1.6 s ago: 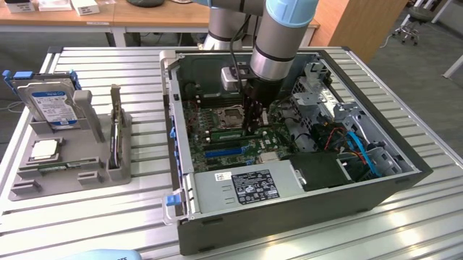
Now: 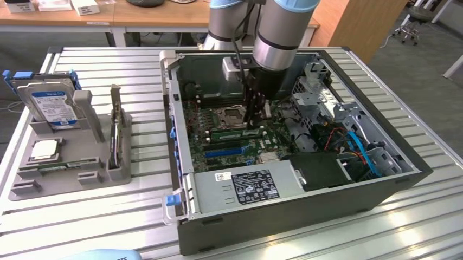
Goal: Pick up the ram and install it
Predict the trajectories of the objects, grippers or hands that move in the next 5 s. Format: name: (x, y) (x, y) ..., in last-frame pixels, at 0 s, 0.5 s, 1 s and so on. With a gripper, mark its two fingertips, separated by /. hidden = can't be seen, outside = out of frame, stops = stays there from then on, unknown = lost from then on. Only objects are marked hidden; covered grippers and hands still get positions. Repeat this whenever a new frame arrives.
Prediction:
black robot gripper: (251, 129)/(249, 121) (252, 126)/(250, 118) (254, 122)/(251, 114) (255, 118)/(252, 110) (256, 116)/(253, 108) (257, 113)/(254, 105) stops

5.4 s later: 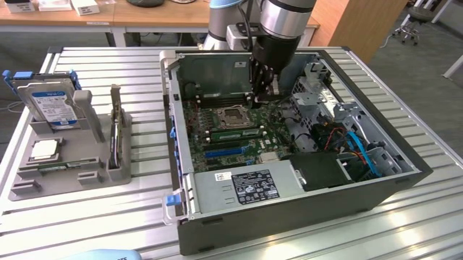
black robot gripper: (256, 108)/(255, 106) (256, 108)/(255, 106) (258, 108)/(257, 106) (262, 108)/(261, 106) (266, 108)/(266, 106) (270, 108)/(269, 106) (270, 109)/(269, 107) (269, 110)/(269, 107) (269, 110)/(268, 108) (269, 113)/(268, 111) (268, 115)/(267, 113)

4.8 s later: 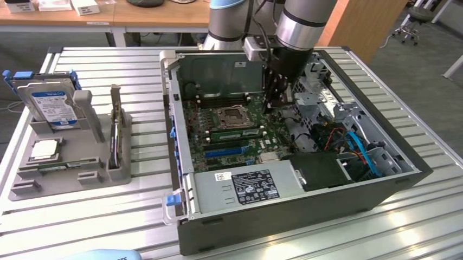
black robot gripper: (268, 114)/(268, 112) (268, 116)/(267, 113) (267, 117)/(267, 115) (267, 119)/(266, 117) (267, 121)/(266, 119) (266, 122)/(265, 120) (265, 123)/(265, 121) stops

